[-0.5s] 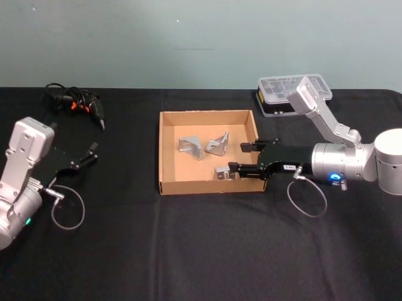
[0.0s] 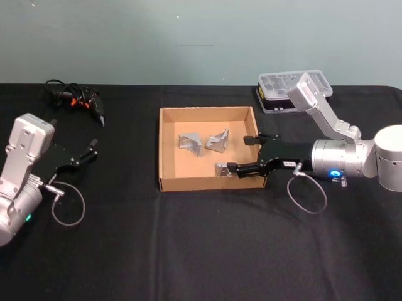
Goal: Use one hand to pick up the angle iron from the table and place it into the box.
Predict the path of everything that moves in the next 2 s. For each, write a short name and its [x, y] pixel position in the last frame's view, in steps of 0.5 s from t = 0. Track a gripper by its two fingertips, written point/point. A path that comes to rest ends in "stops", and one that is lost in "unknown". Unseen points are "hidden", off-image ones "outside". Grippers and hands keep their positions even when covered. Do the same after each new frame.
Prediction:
robot's right gripper: [230, 168]/[246, 142] [224, 167]/[241, 140] [215, 149]/[241, 126] [209, 145]/[238, 123] [209, 145]/[238, 123]

